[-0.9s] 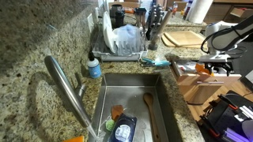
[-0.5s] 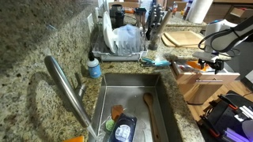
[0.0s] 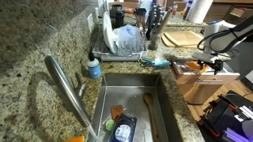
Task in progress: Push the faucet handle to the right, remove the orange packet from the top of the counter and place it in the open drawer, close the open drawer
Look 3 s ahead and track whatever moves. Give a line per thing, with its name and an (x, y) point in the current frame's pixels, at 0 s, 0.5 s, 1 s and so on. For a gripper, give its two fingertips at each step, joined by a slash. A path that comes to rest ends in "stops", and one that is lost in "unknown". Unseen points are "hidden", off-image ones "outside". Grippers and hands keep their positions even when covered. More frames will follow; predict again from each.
orange packet: (197, 67) (192, 68) (189, 68) (189, 68) (189, 68) (189, 67) (187, 66)
gripper: (214, 74)/(202, 69) (196, 72)/(188, 64) (194, 72)/(187, 65) (209, 76)/(197, 71) (210, 77)/(197, 73) (208, 81)/(197, 77) (201, 78)/(192, 73)

